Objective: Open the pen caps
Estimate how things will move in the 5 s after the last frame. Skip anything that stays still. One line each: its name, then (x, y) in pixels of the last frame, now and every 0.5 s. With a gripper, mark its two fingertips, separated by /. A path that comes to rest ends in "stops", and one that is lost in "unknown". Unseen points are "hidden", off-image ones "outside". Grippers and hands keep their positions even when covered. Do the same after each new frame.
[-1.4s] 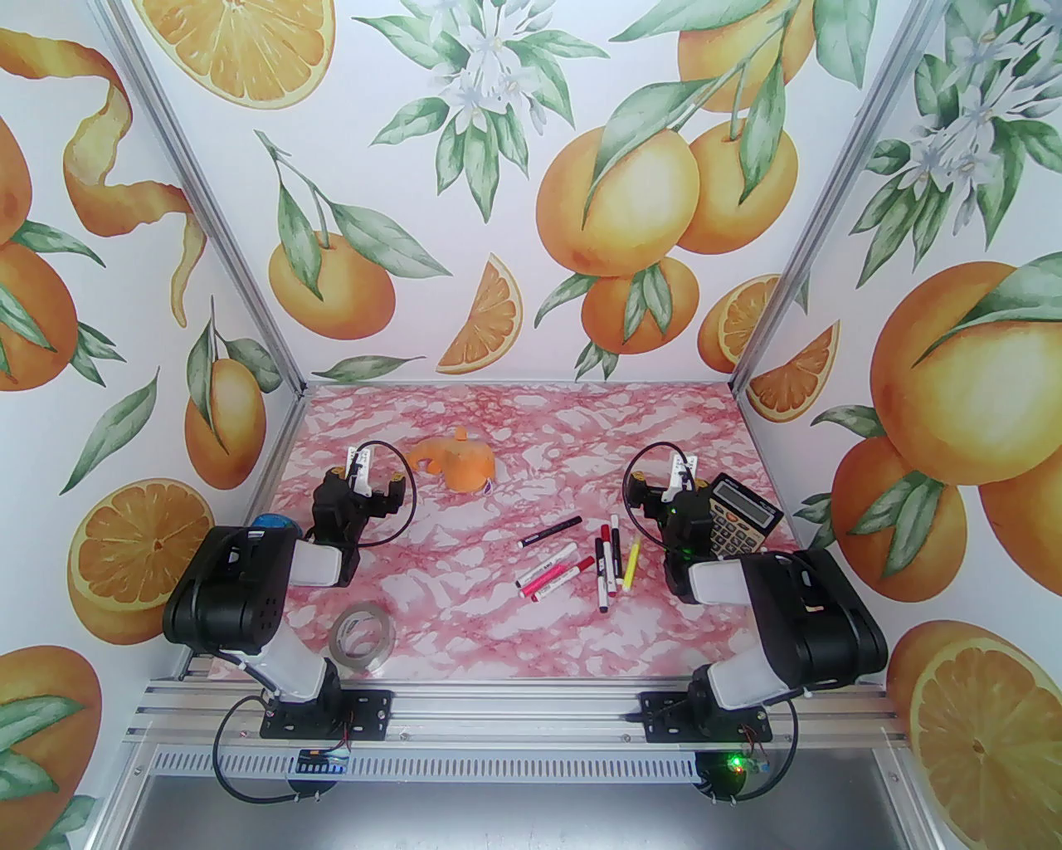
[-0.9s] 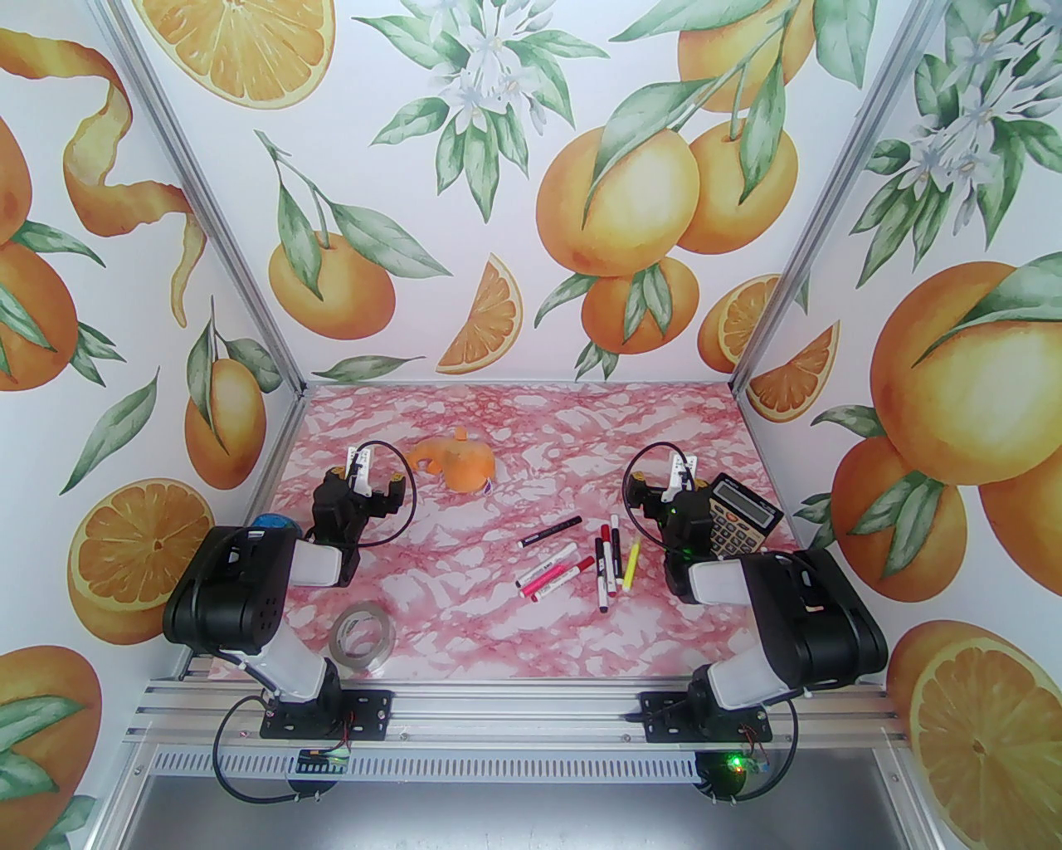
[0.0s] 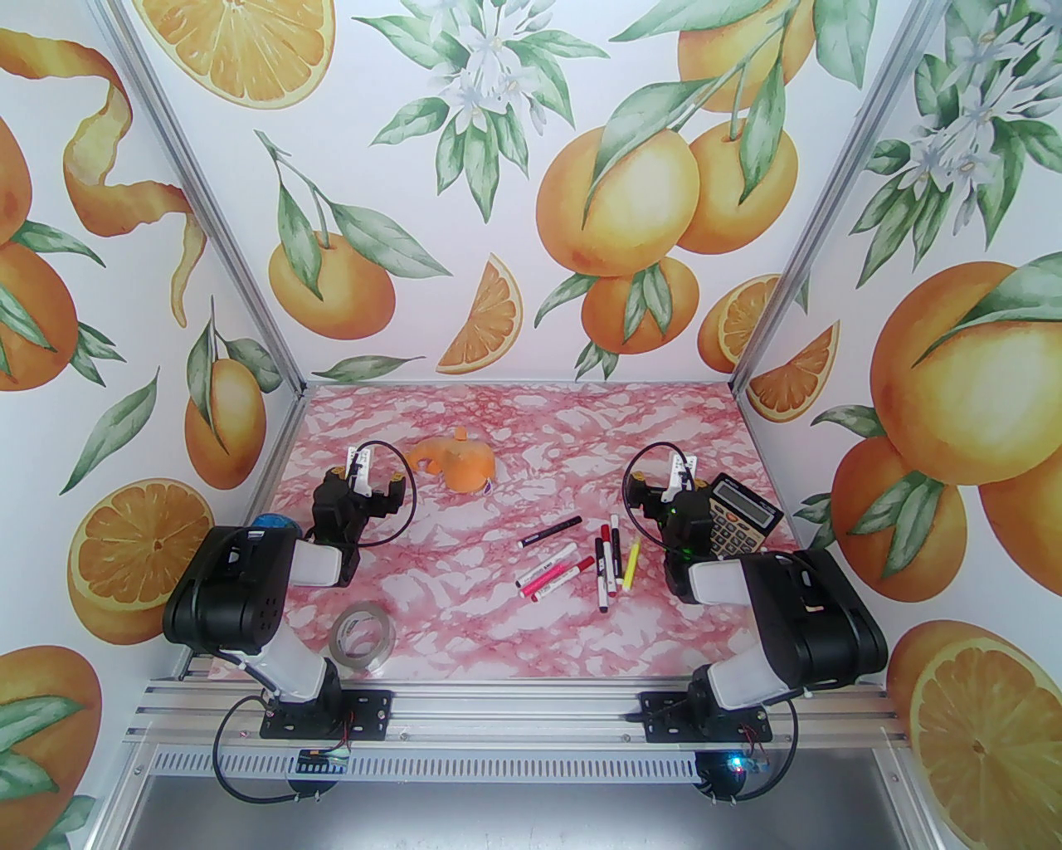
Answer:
left gripper: (398, 476)/(337, 473) (401, 466)/(334, 464) (404, 456)/(331, 454) (416, 463)/(341, 459) (471, 516)/(413, 499) (528, 532)/(489, 507) (555, 535)/(527, 509) (561, 537)/(539, 515) stops
right gripper: (637, 476)/(700, 483) (638, 469)/(705, 475) (640, 461)/(710, 468) (642, 462)/(711, 472) (640, 505)/(697, 522) (635, 530)/(686, 546) (632, 534)/(679, 551) (628, 536)/(670, 554) (623, 536)/(658, 552) (620, 536)/(646, 550) (619, 536)/(640, 550)

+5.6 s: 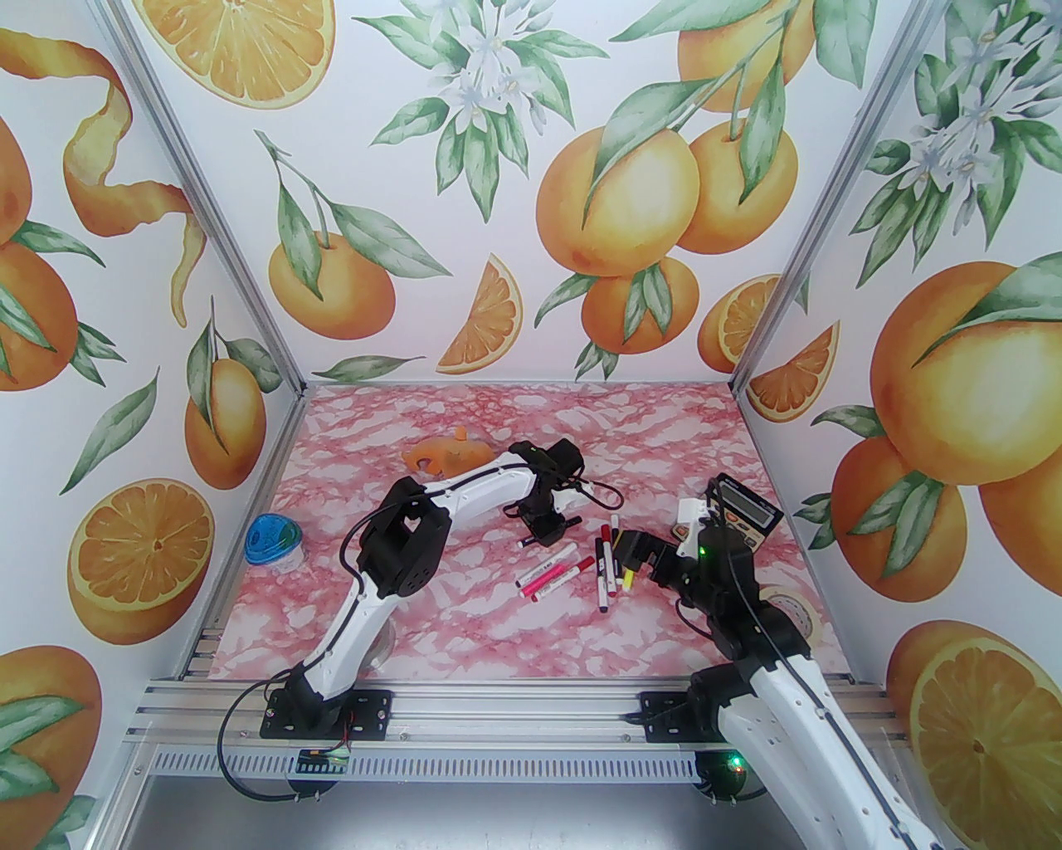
black marker body: (549, 531) (549, 531) (551, 533) (554, 523) (553, 525) (551, 530) (555, 537) (560, 546) stops
left gripper: (553, 541)/(539, 523) (549, 541)/(541, 526) (548, 538)/(544, 531) (552, 531)/(546, 524) (552, 533)/(545, 527) (551, 538)/(545, 531) (555, 546)/(548, 539) (560, 555)/(553, 548) (564, 561)/(558, 554) stops
right gripper: (619, 538)/(639, 551) (619, 538)/(639, 551) (619, 538)/(639, 551) (616, 536)/(636, 550) (603, 522)/(622, 539) (587, 505)/(606, 527) (581, 499)/(599, 523) stops

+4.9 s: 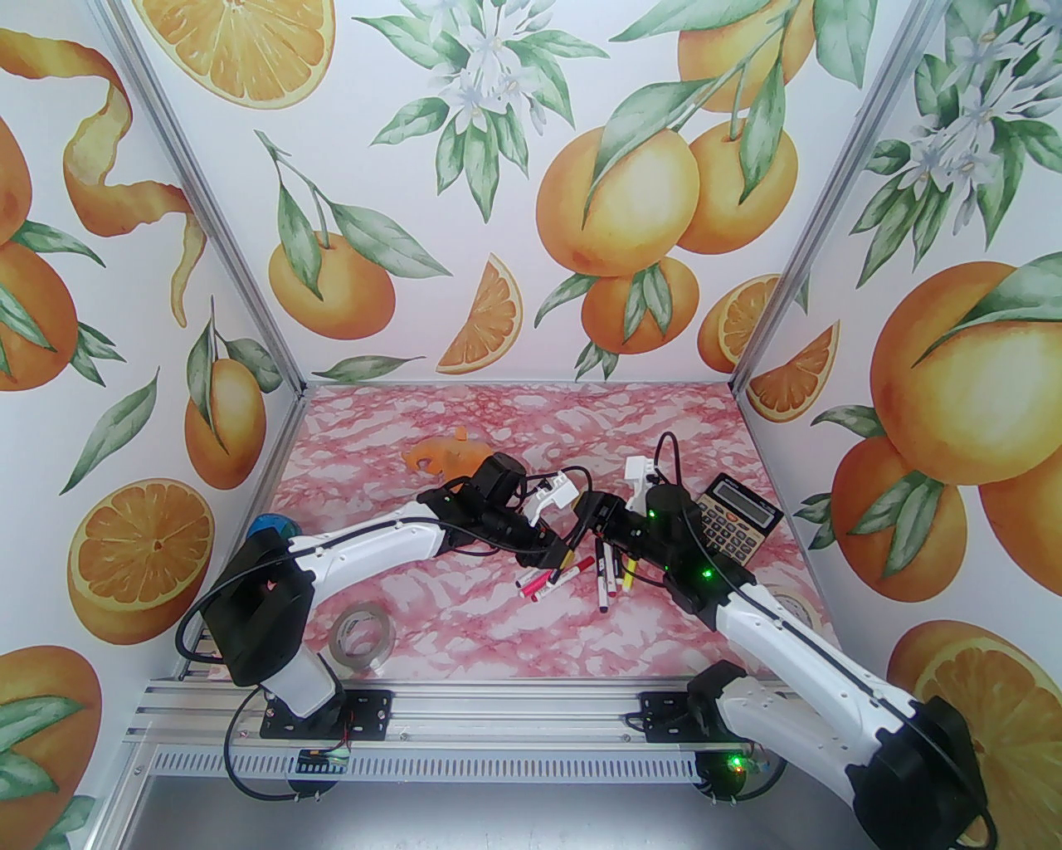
black marker body: (566, 551) (567, 553) (570, 557) (571, 558) (571, 558) (571, 556) (573, 556) (582, 563) (590, 564) (596, 560) (591, 569)
black marker cap: (582, 523) (584, 526) (587, 529) (587, 530) (589, 528) (589, 528) (591, 528) (603, 537) (614, 535) (623, 528) (627, 526)
left gripper: (568, 559)/(561, 553) (569, 561)/(562, 554) (570, 564)/(564, 557) (571, 564)/(564, 558) (571, 564)/(564, 558) (577, 564)/(569, 556) (582, 564)/(573, 554) (590, 569)/(580, 560) (596, 569)/(587, 561) (603, 567)/(593, 559) (598, 575)/(588, 567)
right gripper: (579, 498)/(596, 523) (581, 506)/(594, 533) (582, 509)/(594, 536) (582, 511)/(594, 535) (586, 518)/(592, 530) (586, 518)/(592, 530) (587, 518)/(594, 530) (599, 527)/(606, 538) (611, 528)/(617, 538) (620, 523)/(627, 533) (630, 514)/(636, 524)

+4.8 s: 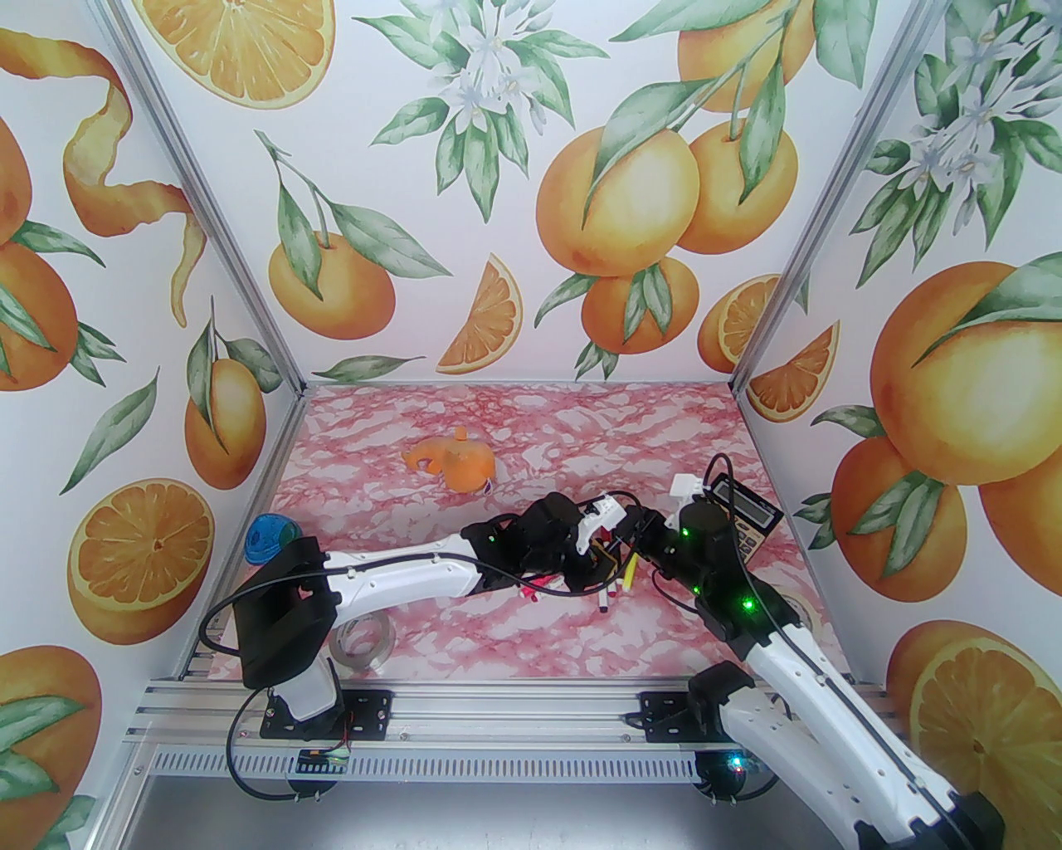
black marker body: (599, 559) (578, 583) (553, 576) (506, 546) (487, 541) (473, 543) (465, 549) (461, 553) stops
left gripper: (606, 566)/(596, 558) (585, 590)/(575, 582) (557, 581)/(547, 575) (511, 551)/(501, 546) (493, 547)/(482, 542) (480, 548)/(469, 544) (472, 552)/(461, 549) (468, 556)/(456, 553) stops
right gripper: (624, 521)/(631, 531) (639, 504)/(645, 513) (644, 513)/(650, 521) (633, 552)/(641, 558) (609, 541)/(617, 545) (559, 507)/(568, 510) (542, 509)/(550, 512) (538, 515)/(546, 518) (532, 497)/(541, 501) stops

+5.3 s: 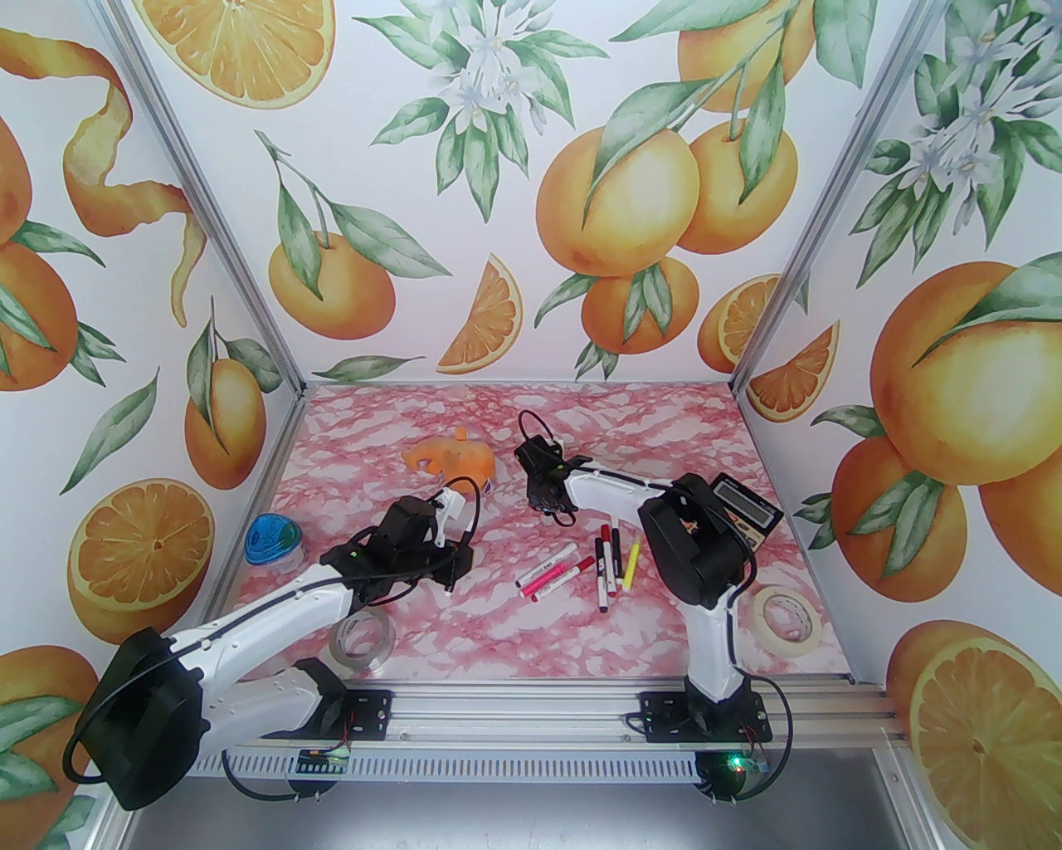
black marker body: (458, 559) (445, 575) (437, 581) (436, 580) (430, 580) (425, 581) (425, 581) hidden hidden hidden hidden
left gripper: (465, 561)/(453, 558) (452, 576)/(441, 572) (446, 581)/(427, 578) (463, 575)/(436, 567) (498, 564)/(472, 546) (533, 553)/(508, 525) (607, 546)/(584, 525) (632, 553)/(607, 540) stops
right gripper: (531, 501)/(549, 506) (544, 518)/(564, 525) (558, 543)/(577, 553) (569, 550)/(589, 562) (587, 550)/(606, 565) (604, 550)/(622, 568) (644, 550)/(662, 568) (654, 553)/(672, 571) stops

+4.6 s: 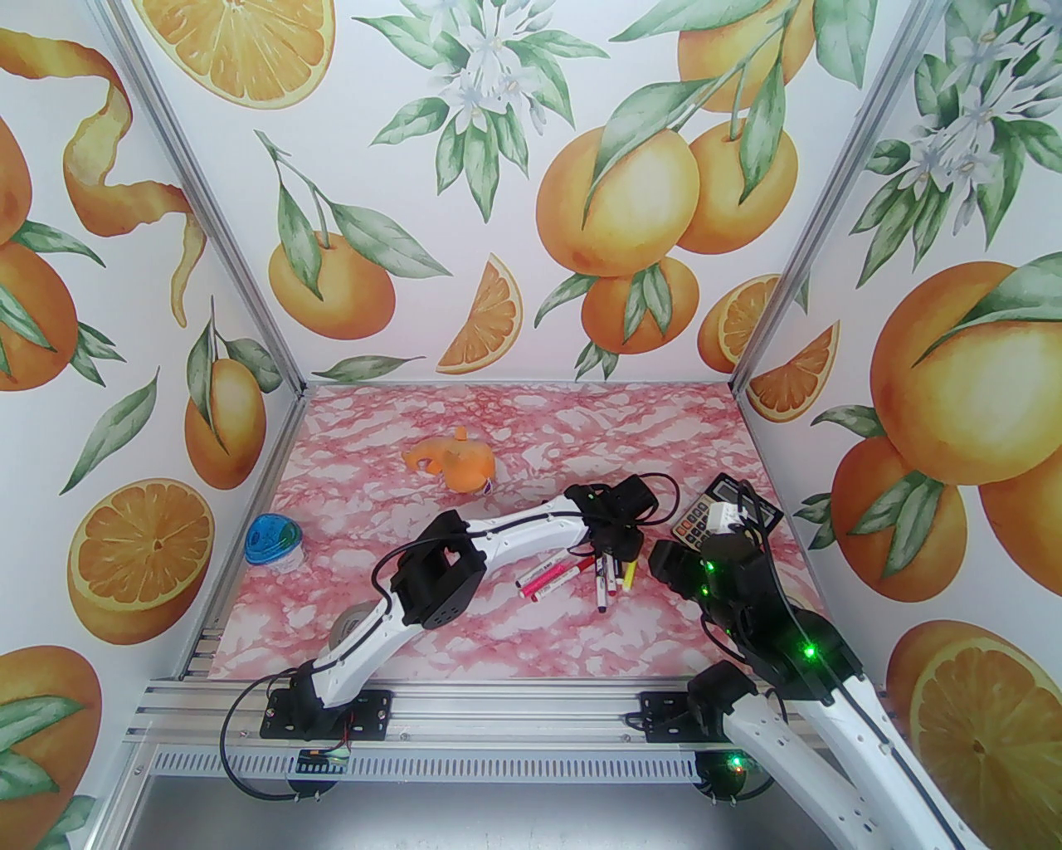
white marker with red cap: (609, 561) (608, 559) (607, 556) (605, 553) (604, 550) (604, 550) (604, 550) (604, 550) (604, 550) (604, 550) (604, 540)
left gripper: (629, 556)/(606, 546) (629, 554)/(605, 546) (629, 553)/(604, 545) (629, 551)/(605, 545) (628, 547)/(611, 541) (619, 532)/(603, 524) (563, 526)/(548, 513) (528, 554)/(509, 542) stops
right gripper: (654, 553)/(672, 571) (654, 553)/(672, 571) (654, 553)/(672, 571) (654, 553)/(672, 571) (652, 552)/(671, 571) (642, 550)/(661, 567) (617, 537)/(637, 550) (594, 514)/(615, 520) (592, 517)/(613, 521) (591, 521)/(611, 523) (597, 513)/(608, 513)

